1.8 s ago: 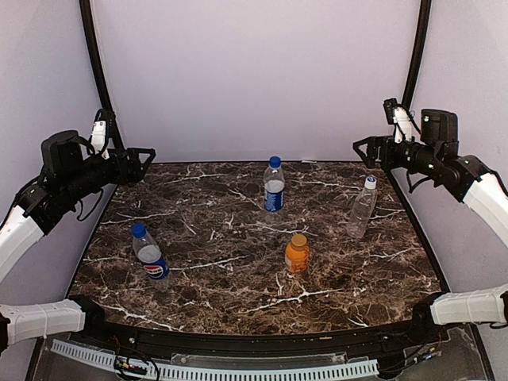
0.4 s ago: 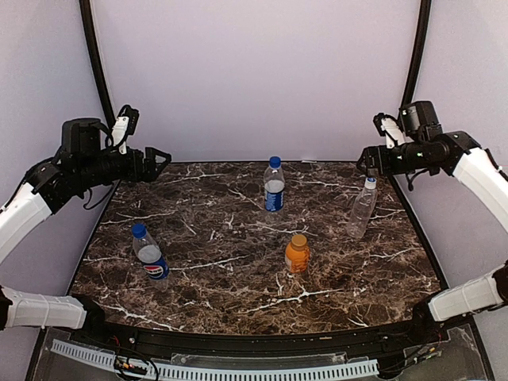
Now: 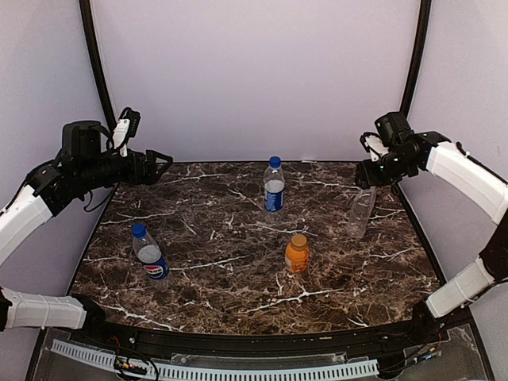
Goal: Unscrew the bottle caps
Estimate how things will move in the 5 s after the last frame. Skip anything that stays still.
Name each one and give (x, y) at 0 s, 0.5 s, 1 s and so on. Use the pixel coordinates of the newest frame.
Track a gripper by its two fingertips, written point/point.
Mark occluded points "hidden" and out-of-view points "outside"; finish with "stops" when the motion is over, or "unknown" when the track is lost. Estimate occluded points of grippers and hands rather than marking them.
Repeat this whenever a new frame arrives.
clear plastic bottle with white cap: (362, 209) (362, 209) (362, 209) (328, 170) (262, 183) (231, 191) (227, 192) (225, 192) (230, 190) (235, 189) (236, 195)
robot's left gripper: (145, 157)/(171, 160) (145, 158)/(170, 162) (145, 158)/(170, 162) (162, 147)/(186, 155) (206, 161)/(223, 185) (226, 183)/(240, 209) (229, 187)/(242, 209) (232, 190)/(240, 203) (237, 191)/(245, 200) (243, 190)/(250, 199) (243, 189)/(250, 198)
robot's right gripper: (357, 182)/(375, 178) (362, 183)/(374, 181) (364, 183)/(372, 181) (345, 141)/(353, 139) (280, 140)/(285, 137) (251, 150)/(255, 147) (249, 149)/(253, 146) (246, 151)/(251, 147) (243, 136)/(255, 133) (233, 134)/(241, 133) (233, 132)/(237, 132)

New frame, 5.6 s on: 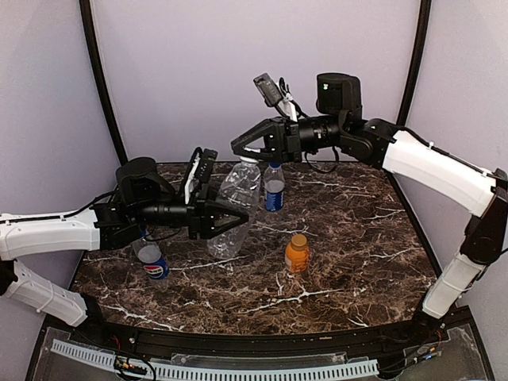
clear plastic bottle with white cap: (235, 206) (233, 216) (233, 196) (234, 196) (234, 198) (234, 212) (233, 216) (232, 203) (232, 199) stops
robot's left gripper: (247, 207)/(247, 218) (247, 220)/(242, 231) (242, 196)/(247, 205) (242, 197)/(248, 205) (241, 196)/(248, 205) (246, 212)/(245, 223) (245, 220)/(242, 230) (240, 201)/(244, 211) (240, 199)/(246, 208) stops
robot's right gripper: (234, 150)/(233, 147) (244, 158)/(234, 150) (235, 132)/(245, 130) (234, 140)/(243, 139) (236, 140)/(241, 140) (240, 155)/(237, 151) (243, 161)/(235, 153) (234, 136)/(244, 135) (233, 138)/(242, 138) (233, 140)/(241, 139) (233, 142)/(237, 142)

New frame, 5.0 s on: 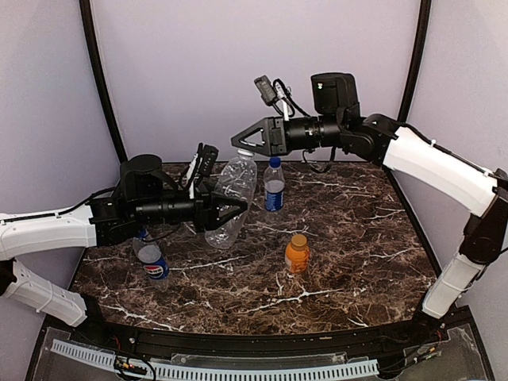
clear plastic bottle with white cap: (232, 198) (230, 204) (229, 211) (233, 198) (233, 197) (233, 197) (230, 221) (231, 215) (233, 202) (234, 199) (234, 198)
robot's left gripper: (239, 198)/(246, 206) (244, 222)/(242, 233) (241, 212)/(240, 224) (242, 197)/(246, 206) (241, 197)/(247, 206) (241, 198)/(247, 206) (245, 223)/(240, 234) (245, 219)/(241, 230) (243, 202)/(246, 212) (242, 198)/(248, 207) (242, 198)/(248, 207)
robot's right gripper: (233, 143)/(237, 142) (242, 167)/(236, 162) (243, 161)/(236, 149) (232, 136)/(244, 134) (232, 139)/(239, 138) (232, 141)/(236, 139) (241, 167)/(234, 160) (241, 164)/(231, 152) (233, 142)/(241, 136) stops

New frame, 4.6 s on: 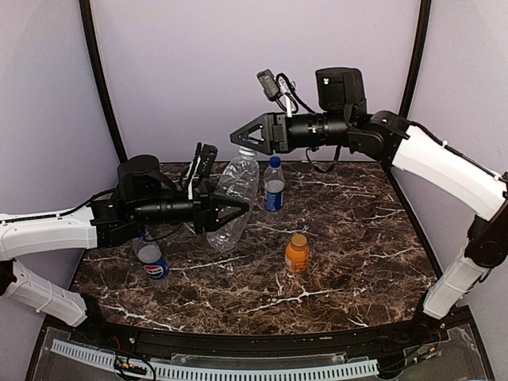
clear plastic bottle with white cap: (234, 198) (234, 198) (234, 211) (232, 217) (233, 214) (235, 202) (235, 199) (234, 201) (233, 217) (232, 214) (232, 205)
robot's left gripper: (243, 198)/(248, 207) (242, 198)/(248, 206) (244, 203)/(246, 214) (246, 222)/(241, 234) (246, 215)/(243, 226) (245, 202)/(247, 211) (244, 199)/(248, 207) (243, 199)/(247, 207) (246, 218)/(244, 228) (246, 218)/(243, 228) (244, 208)/(245, 217)
robot's right gripper: (231, 138)/(241, 137) (233, 139)/(238, 139) (233, 147)/(234, 143) (240, 165)/(234, 158) (240, 164)/(232, 150) (235, 134)/(249, 130) (233, 143)/(243, 142) (234, 145)/(239, 143) (241, 165)/(236, 159) (241, 166)/(234, 156) (243, 146)/(244, 135)

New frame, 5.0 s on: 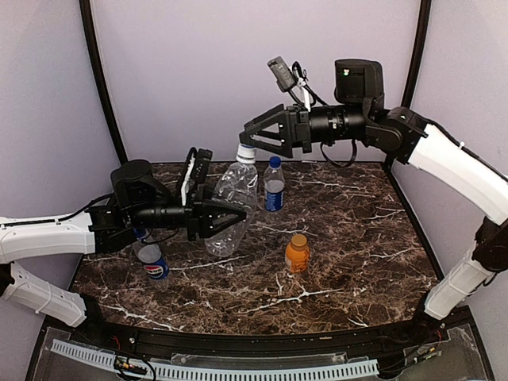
clear plastic bottle with white cap: (233, 204) (233, 202) (234, 207) (234, 213) (230, 217) (230, 212) (232, 205) (231, 202) (231, 203) (230, 216) (230, 223)
robot's left gripper: (244, 206)/(245, 215) (243, 202)/(246, 211) (242, 200)/(246, 208) (245, 213)/(244, 222) (244, 219)/(240, 229) (243, 215)/(241, 225) (243, 207)/(244, 216) (241, 203)/(244, 211) (240, 203)/(243, 210) (241, 219)/(239, 228) (243, 228)/(238, 237)
robot's right gripper: (241, 139)/(245, 129) (228, 143)/(242, 140) (230, 144)/(235, 143) (236, 160)/(233, 153) (242, 165)/(234, 156) (246, 165)/(234, 147) (229, 133)/(240, 125) (227, 147)/(238, 142) (230, 147)/(235, 145) (234, 165)/(231, 157) (239, 172)/(231, 163)

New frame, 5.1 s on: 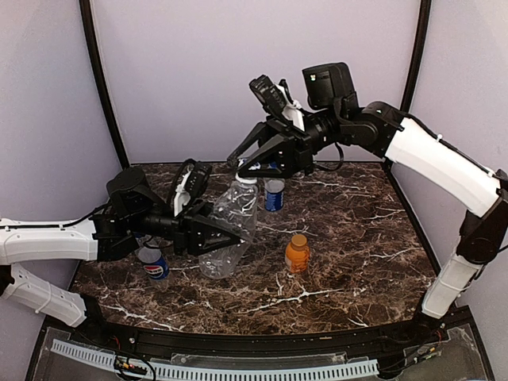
clear plastic bottle with white cap: (229, 224) (230, 216) (233, 208) (232, 203) (231, 203) (230, 205) (231, 215) (232, 224) (233, 220) (233, 215) (235, 209)
robot's left gripper: (243, 228)/(238, 237) (243, 222)/(239, 232) (244, 208)/(245, 216) (241, 204)/(244, 212) (240, 203)/(243, 211) (238, 203)/(242, 211) (242, 220)/(241, 229) (246, 228)/(241, 237) (245, 223)/(242, 232) (245, 219)/(243, 228) (245, 209)/(246, 218)
robot's right gripper: (239, 171)/(231, 162) (243, 169)/(229, 154) (232, 141)/(240, 132) (228, 139)/(242, 135) (228, 146)/(239, 143) (228, 147)/(233, 145) (240, 165)/(236, 158) (246, 172)/(238, 164) (244, 164)/(236, 156) (248, 164)/(238, 151) (239, 146)/(243, 137)

